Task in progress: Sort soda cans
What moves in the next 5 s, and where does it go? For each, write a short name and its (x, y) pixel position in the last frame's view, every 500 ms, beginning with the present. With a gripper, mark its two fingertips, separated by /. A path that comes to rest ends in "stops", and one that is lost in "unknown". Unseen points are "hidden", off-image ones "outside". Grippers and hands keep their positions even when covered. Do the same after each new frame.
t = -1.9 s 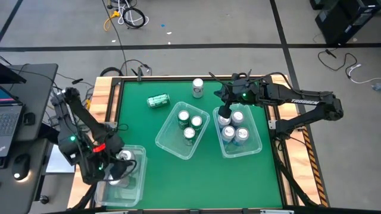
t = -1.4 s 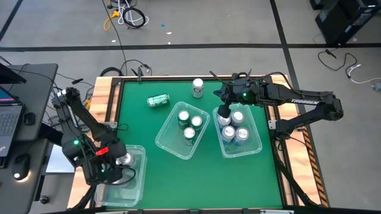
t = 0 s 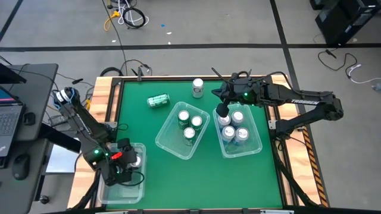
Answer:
silver soda can: (198, 88) (198, 88) (198, 88) (198, 88) (198, 88) (201, 87) (218, 88) (221, 94) (220, 102) (201, 132) (187, 147)
green soda can: (183, 119) (183, 119) (183, 119) (183, 119) (183, 119) (183, 119) (183, 119) (185, 111) (188, 101) stops
green soda can: (196, 125) (196, 125) (196, 125) (196, 125) (196, 125) (196, 125) (196, 125) (198, 115) (201, 103) stops
green soda can: (189, 136) (189, 136) (189, 136) (189, 136) (189, 136) (189, 136) (189, 136) (193, 127) (197, 115) stops
clear plastic bin: (183, 131) (183, 131) (183, 131) (183, 131) (183, 131) (183, 131) (183, 130) (187, 122) (191, 111) stops
robot's left gripper: (138, 154)/(138, 167) (137, 152)/(138, 168) (133, 144)/(136, 158) (137, 151)/(137, 153) (146, 158)/(146, 161) (157, 155)/(156, 157) (177, 159)/(177, 159) (193, 140)/(193, 140) (197, 121)/(197, 121) (169, 117)/(169, 117) (166, 129)/(166, 129)
robot's right gripper: (212, 92)/(212, 92) (212, 92)/(212, 92) (202, 88)/(203, 85) (194, 84)/(199, 77) (192, 88)/(198, 80) (195, 86)/(199, 77) (217, 90)/(222, 79) (220, 92)/(226, 81) (219, 102)/(223, 90) (196, 140)/(196, 127) (184, 154)/(184, 143)

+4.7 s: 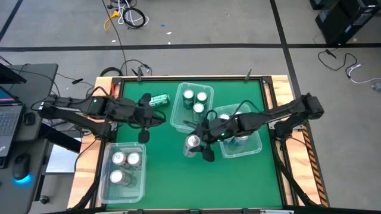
silver soda can: (192, 146) (184, 149) (181, 154) (181, 161) stops
robot's left gripper: (166, 121)/(166, 121) (165, 133)/(165, 133) (166, 144)/(166, 144) (167, 145)/(167, 145) (163, 155)/(163, 155) (162, 157)/(161, 159) (168, 160)/(168, 160) (173, 167)/(173, 167) (171, 157)/(170, 164) (175, 154)/(174, 168) (181, 155)/(179, 169)
robot's right gripper: (189, 149)/(189, 137) (180, 155)/(181, 144) (182, 160)/(182, 148) (179, 167)/(179, 154) (174, 168)/(176, 156) (174, 168)/(175, 152) (194, 151)/(194, 150) (195, 159)/(195, 159) (203, 159)/(203, 159) (206, 160)/(206, 160) (207, 161)/(207, 161)

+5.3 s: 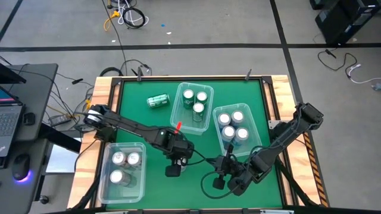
robot's left gripper: (181, 155)/(179, 169) (181, 157)/(180, 171) (181, 153)/(180, 165) (159, 148)/(157, 162) (135, 158)/(134, 173) (126, 167)/(126, 182) (132, 169)/(131, 183) (135, 169)/(133, 183) (135, 168)/(133, 184) (130, 169)/(127, 186) (128, 160)/(127, 176)

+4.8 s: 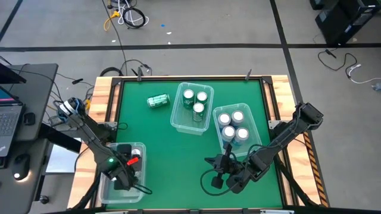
robot's left gripper: (129, 160)/(128, 176) (125, 165)/(123, 182) (148, 157)/(150, 174) (160, 126)/(160, 129) (165, 100)/(165, 101) (164, 86)/(164, 86) (160, 89)/(162, 95) (163, 89)/(166, 98) (159, 91)/(161, 99) (158, 94)/(160, 103) (162, 96)/(164, 104)
robot's right gripper: (205, 160)/(205, 160) (204, 158)/(204, 158) (204, 158)/(204, 158) (203, 156)/(203, 156) (201, 153)/(201, 153) stops

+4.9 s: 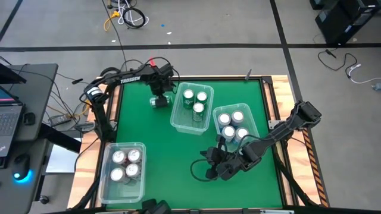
green soda can: (161, 102) (152, 111) (154, 125) (157, 140) (165, 154) (172, 163) (173, 167) (173, 166) (174, 164) (174, 164) (177, 154)
robot's left gripper: (162, 95)/(164, 103) (153, 105)/(155, 113) (155, 120)/(155, 129) (159, 134)/(156, 143) (169, 149)/(166, 159) (177, 157)/(174, 167) (181, 156)/(178, 162) (168, 172)/(168, 173) (165, 177)/(165, 177) (165, 176)/(165, 176) (164, 172)/(164, 172)
robot's right gripper: (200, 153)/(200, 153) (200, 153)/(200, 153) (203, 157)/(203, 157) (206, 157)/(206, 157) (210, 161)/(210, 160) (211, 164)/(211, 162) (208, 166)/(208, 164) (194, 173)/(195, 168) (180, 176)/(183, 163) (177, 173)/(181, 159) (182, 174)/(184, 161)

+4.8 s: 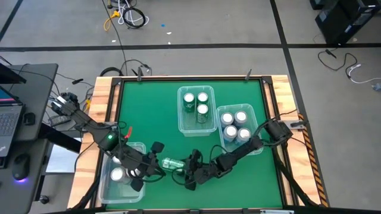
green soda can: (174, 165) (181, 138) (189, 113) hidden hidden hidden (190, 111) (190, 111) (190, 110) (191, 103) (191, 93)
green soda can: (189, 102) (189, 102) (189, 102) (189, 102) hidden hidden hidden hidden (191, 99) (191, 93) (192, 83)
green soda can: (202, 102) (202, 102) (202, 102) hidden hidden hidden hidden hidden (204, 99) (204, 92) (204, 82)
green soda can: (202, 114) hidden hidden hidden (205, 112) (205, 112) (204, 112) (204, 112) hidden (203, 103) (203, 93)
clear plastic bin: (197, 111) (197, 111) (197, 111) (197, 111) (197, 110) (198, 109) (198, 109) (198, 109) (198, 108) (197, 101) (197, 90)
robot's left gripper: (166, 175)/(166, 175) (156, 161)/(156, 161) (154, 145)/(154, 145) (156, 143)/(156, 143) (157, 146)/(157, 146) (156, 147)/(156, 147) (156, 148)/(156, 148) (161, 151)/(161, 151) (155, 147)/(155, 147) (152, 154)/(152, 154) (153, 154)/(153, 154)
robot's right gripper: (178, 174)/(180, 163) (188, 160)/(190, 146) (197, 121)/(199, 108) (203, 125)/(202, 113) (200, 113)/(198, 101) (197, 116)/(195, 105) (191, 113)/(190, 102) (189, 109)/(189, 108) (193, 133)/(193, 133) (191, 117)/(191, 117) (191, 110)/(191, 110)

